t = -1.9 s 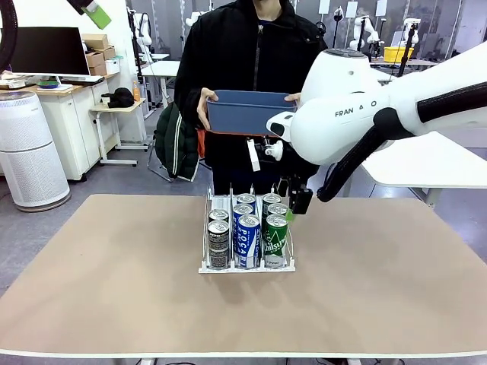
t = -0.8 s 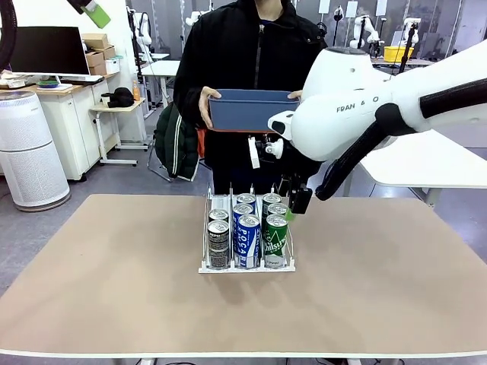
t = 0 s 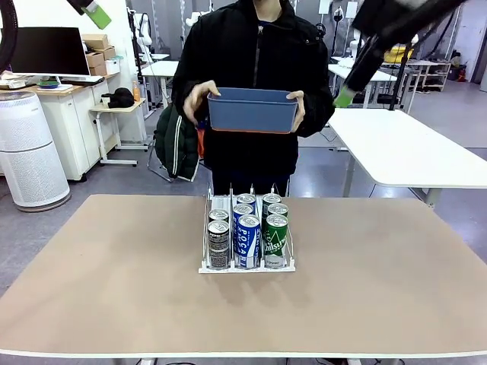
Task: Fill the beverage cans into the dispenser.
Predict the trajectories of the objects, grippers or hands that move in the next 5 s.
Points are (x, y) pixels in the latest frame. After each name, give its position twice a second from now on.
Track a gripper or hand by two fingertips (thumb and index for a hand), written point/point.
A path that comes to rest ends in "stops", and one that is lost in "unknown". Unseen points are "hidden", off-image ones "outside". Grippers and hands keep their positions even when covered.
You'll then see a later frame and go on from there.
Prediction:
black and silver can: hidden hidden (248, 99) (250, 93) (252, 88) (253, 86) (252, 79) (243, 67) (210, 52) (188, 62) (165, 73)
blue plastic bin: (253, 110) (251, 109) (252, 112) (252, 112) (253, 112) (254, 112) (256, 113) (258, 113) (258, 114) (250, 116) (241, 119)
hand on the left: (220, 94)/(196, 122) (237, 97)/(246, 99) (237, 94)/(247, 101) (240, 88)/(248, 97) (242, 82)/(250, 94) (243, 80)/(251, 91) (242, 76)/(249, 85) (234, 68)/(242, 77) (209, 60)/(215, 71) (195, 68)/(190, 82) (181, 76)/(166, 92)
hand on the right: (287, 97)/(294, 129) (286, 94)/(293, 127) (286, 97)/(294, 129) (287, 97)/(294, 130) (288, 97)/(295, 130) (289, 97)/(296, 131) (290, 98)/(298, 131) (293, 98)/(299, 132) (292, 99)/(299, 133) (284, 102)/(290, 135) (276, 105)/(282, 137)
robot's right gripper: (349, 85)/(340, 104) (392, 27)/(393, 43) (400, 18)/(399, 32) (403, 16)/(402, 30) outside/(409, 2) outside/(405, 5) stops

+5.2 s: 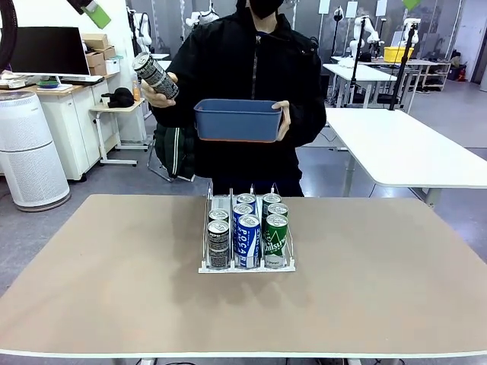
black and silver can: (156, 77) (166, 77) (165, 84) (162, 85) (161, 87) stops
blue plastic bin: (238, 120) (245, 113) (251, 117) stops
hand on the left: (176, 79)/(156, 97) (186, 80)/(163, 93) (186, 86)/(162, 99) (183, 87)/(160, 100) (183, 88)/(159, 102) stops
hand on the right: (272, 106)/(279, 138) (280, 99)/(287, 132) (286, 101)/(294, 135) stops
robot's left gripper: (105, 28)/(87, 13) (105, 28)/(87, 13) (103, 27)/(85, 12) (125, 32)/(104, 22) (144, 60)/(125, 49) (154, 69)/(136, 59) (158, 79)/(140, 69) (161, 87)/(143, 76) (161, 90)/(143, 80) (162, 90)/(147, 82) (160, 90)/(153, 86)

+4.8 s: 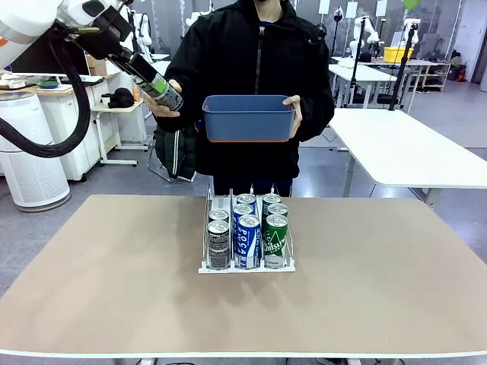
black and silver can: (159, 89) (160, 90) (158, 90) (158, 90) (159, 91) (159, 91) (159, 91) (159, 91) (165, 100) (179, 123) (190, 156)
hand on the left: (180, 90)/(156, 104) (182, 90)/(157, 105) (180, 90)/(156, 105) (180, 90)/(156, 105) (182, 80)/(141, 106) (182, 73)/(132, 106) (177, 76)/(133, 110) (196, 90)/(170, 120) (217, 100)/(208, 124) stops
robot's left gripper: (161, 90)/(151, 85) (156, 88)/(155, 88) (158, 90)/(149, 85) (160, 91)/(148, 84) (160, 91)/(148, 84) (160, 91)/(148, 85) (160, 92)/(148, 85) (160, 92)/(148, 85) (160, 92)/(148, 85) (186, 125)/(173, 119) (207, 197)/(196, 186)

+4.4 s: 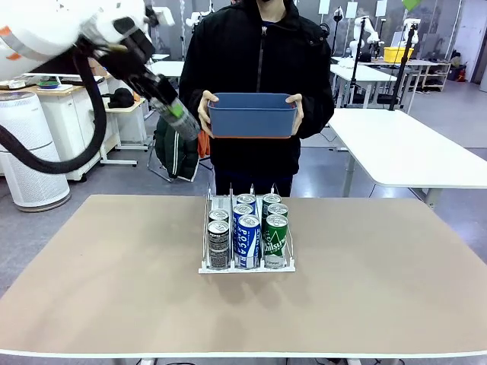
black and silver can: (177, 116) (188, 149) (199, 182) (209, 215) (215, 230) (219, 241) (218, 239) stops
dark can with silver top: (218, 233) (218, 233) (218, 233) (218, 233) hidden hidden (220, 226) (220, 224) stops
robot's left gripper: (178, 113)/(165, 107) (206, 186)/(194, 175) (209, 207)/(198, 195) (212, 217)/(201, 205) (222, 243)/(210, 228) (224, 243)/(212, 228) (220, 241)/(208, 227) (221, 240)/(209, 226) (221, 237)/(209, 225) (224, 238)/(211, 226) (222, 241)/(210, 229)

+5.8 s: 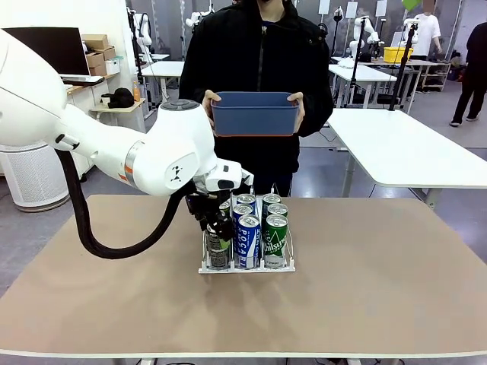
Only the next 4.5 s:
robot's left gripper: (225, 246)/(205, 228) (228, 231)/(206, 213) (231, 231)/(208, 213) (231, 231)/(208, 213) (216, 196)/(197, 181) (172, 137)/(154, 123) (128, 64)/(111, 54) (96, 20)/(81, 13) (97, 15)/(80, 7) (97, 14)/(80, 6)

